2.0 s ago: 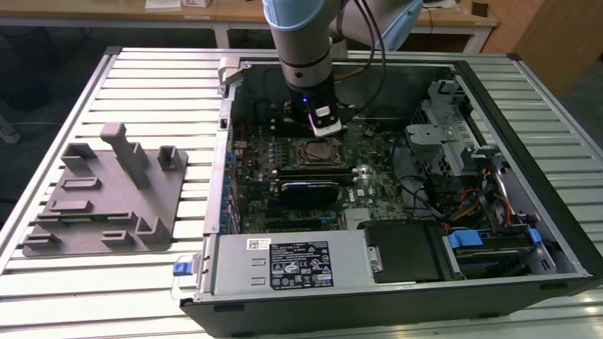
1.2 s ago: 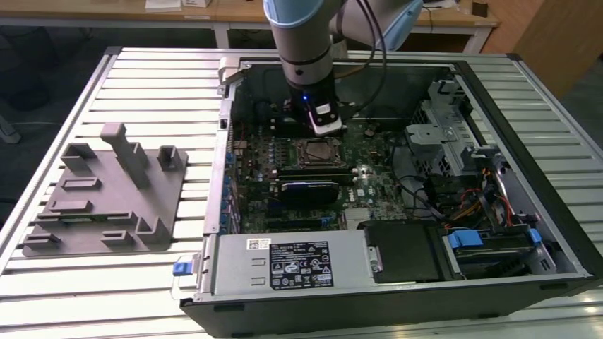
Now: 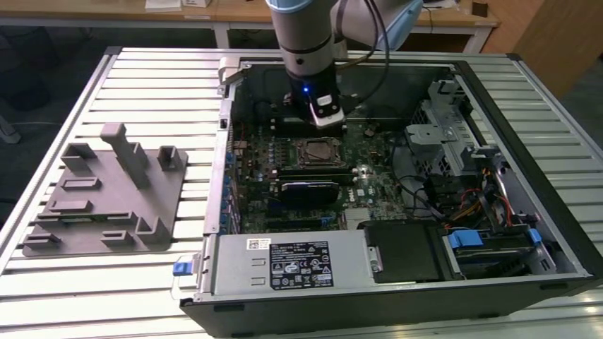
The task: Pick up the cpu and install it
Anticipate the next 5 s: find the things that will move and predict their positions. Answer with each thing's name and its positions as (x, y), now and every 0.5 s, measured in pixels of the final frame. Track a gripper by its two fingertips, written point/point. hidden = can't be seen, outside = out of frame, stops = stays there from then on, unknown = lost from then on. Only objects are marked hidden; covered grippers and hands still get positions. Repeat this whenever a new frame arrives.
gripper: (321, 131)/(321, 131) (322, 135)/(322, 135) (323, 137)/(323, 137) (325, 138)/(324, 138) (325, 138)/(324, 138) (320, 139)/(319, 139) (318, 139)/(317, 139) (318, 140)/(318, 140) (318, 143)/(318, 143) stops

